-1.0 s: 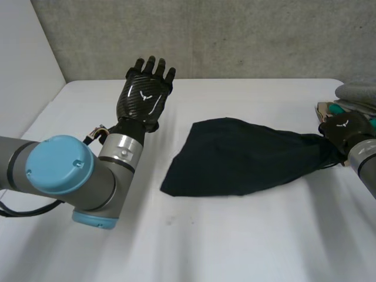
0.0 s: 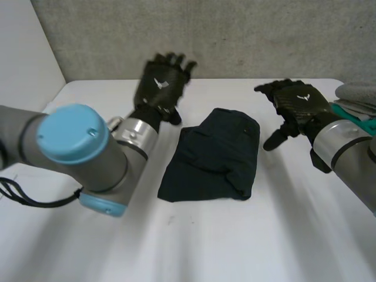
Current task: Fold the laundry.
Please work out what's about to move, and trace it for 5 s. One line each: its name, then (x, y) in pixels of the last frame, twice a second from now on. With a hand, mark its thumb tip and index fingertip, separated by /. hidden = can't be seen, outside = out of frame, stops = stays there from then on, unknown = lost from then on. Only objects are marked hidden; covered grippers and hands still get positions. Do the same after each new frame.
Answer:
dark folded garment: (213, 159) (212, 159) (209, 162) (206, 165) (204, 165) (202, 165) (199, 165) (202, 160) (241, 125) (316, 88) (362, 80)
left robot hand: (177, 122)/(194, 63) (196, 160)/(208, 122) (191, 165)/(201, 125) (181, 167)/(192, 120) (174, 181)/(183, 133) (178, 169)/(196, 116) (205, 126)/(246, 58) (205, 132)/(244, 68) (204, 136)/(243, 71) (210, 138)/(249, 70) (215, 138)/(257, 69)
right robot hand: (266, 147)/(255, 89) (256, 162)/(244, 111) (241, 168)/(226, 124) (234, 180)/(216, 139) (242, 174)/(225, 130) (241, 180)/(222, 134) (214, 208)/(192, 162) (211, 183)/(195, 145) (251, 132)/(238, 100) (300, 82)/(284, 55) outside

